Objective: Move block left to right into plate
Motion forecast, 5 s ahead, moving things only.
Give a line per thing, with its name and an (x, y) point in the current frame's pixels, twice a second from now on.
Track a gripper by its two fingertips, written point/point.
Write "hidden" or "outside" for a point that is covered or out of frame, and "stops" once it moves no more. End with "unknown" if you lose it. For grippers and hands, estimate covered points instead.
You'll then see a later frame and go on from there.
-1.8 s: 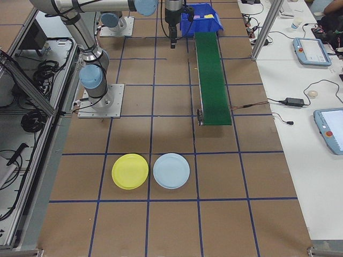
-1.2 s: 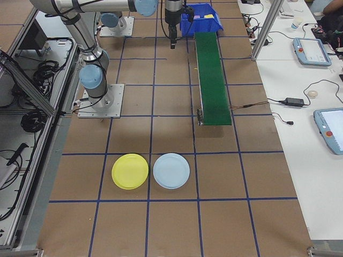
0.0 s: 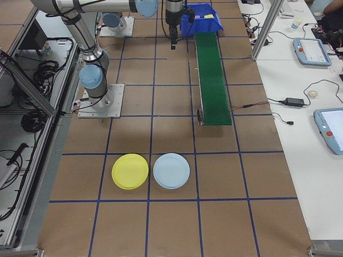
purple cube: (196, 19) (196, 19) (196, 19) hidden hidden hidden hidden hidden hidden (207, 41) (207, 43)
robot's left gripper: outside (198, 1)/(199, 8) (197, 13)/(198, 19) (196, 22)/(196, 24) (198, 12)/(198, 14) (202, 10)/(202, 13) (208, 24)/(208, 28) (206, 27)/(206, 34) (206, 12)/(207, 19) (208, 1)/(209, 8) (209, 5)/(210, 12)
robot's right gripper: (172, 40)/(173, 49) (172, 41)/(173, 51) (172, 41)/(173, 51) (172, 41)/(173, 51) (172, 41)/(173, 50) (179, 40)/(181, 51) (191, 42)/(193, 53) (202, 44)/(204, 57) (208, 47)/(209, 60) (213, 47)/(214, 60) (213, 48)/(213, 61)

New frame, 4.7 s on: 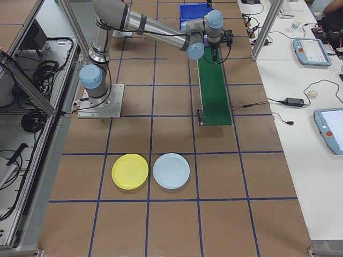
purple cube: (207, 41) (207, 44) (208, 48) (208, 51) (209, 54) (209, 57) (210, 60) (212, 66) (214, 71) (217, 77) (218, 81)
yellow cube: hidden hidden (209, 18) (207, 15) (206, 12) (204, 8) (205, 19) hidden hidden hidden hidden
robot's left gripper: outside/(210, 7) (210, 9)/(211, 15) (212, 15)/(213, 20) (211, 21)/(212, 23) (209, 9)/(210, 11) (206, 6)/(207, 9) (209, 21)/(209, 23) (209, 29)/(209, 34) (207, 23)/(208, 30) (197, 2)/(197, 10) outside
robot's right gripper: (214, 47)/(215, 60) (212, 48)/(212, 61) (211, 49)/(211, 62) (211, 49)/(211, 62) (211, 49)/(211, 62) (212, 50)/(211, 63) (212, 51)/(212, 64) (212, 57)/(212, 62) (217, 64)/(218, 68) (217, 67)/(222, 77) (213, 73)/(217, 85)

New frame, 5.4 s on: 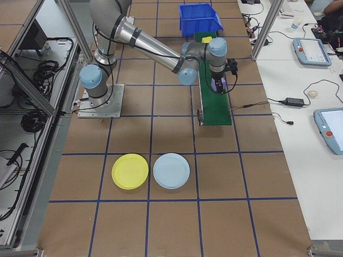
purple cube: (218, 84) (219, 88) (216, 101) (211, 119) (206, 137) (194, 151) (181, 163) (174, 170) stops
yellow cube: (207, 42) (208, 45) (208, 49) (209, 52) (209, 56) (209, 59) (210, 62) (210, 66) (211, 70) (211, 74) (212, 78)
robot's right gripper: (216, 79)/(219, 92) (220, 78)/(223, 92) (221, 87)/(222, 91) (222, 99)/(224, 102) (210, 130)/(213, 134) (175, 154)/(183, 169) (169, 156)/(175, 173) (193, 126)/(198, 141) (212, 88)/(215, 103) (214, 73)/(214, 87) (214, 71)/(214, 84)

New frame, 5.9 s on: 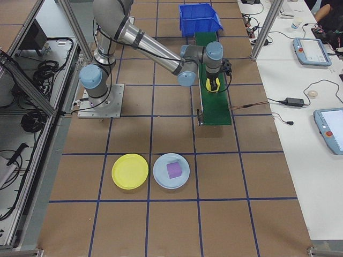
yellow cube: (213, 85) (207, 108) (190, 132) (153, 156) (131, 170) stops
robot's right gripper: (211, 83)/(212, 87) (217, 94)/(219, 96) (183, 140)/(185, 144) (136, 163)/(136, 169) (132, 155)/(132, 172) (140, 153)/(141, 170) (173, 129)/(179, 143) (189, 93)/(194, 105) (187, 52)/(191, 63) (183, 40)/(188, 50) (183, 38)/(188, 48)

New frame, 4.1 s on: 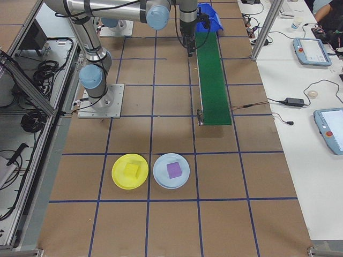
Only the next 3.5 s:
robot's right gripper: (186, 46)/(190, 57) (183, 39)/(188, 49) (183, 38)/(188, 48) (183, 39)/(187, 49) stops

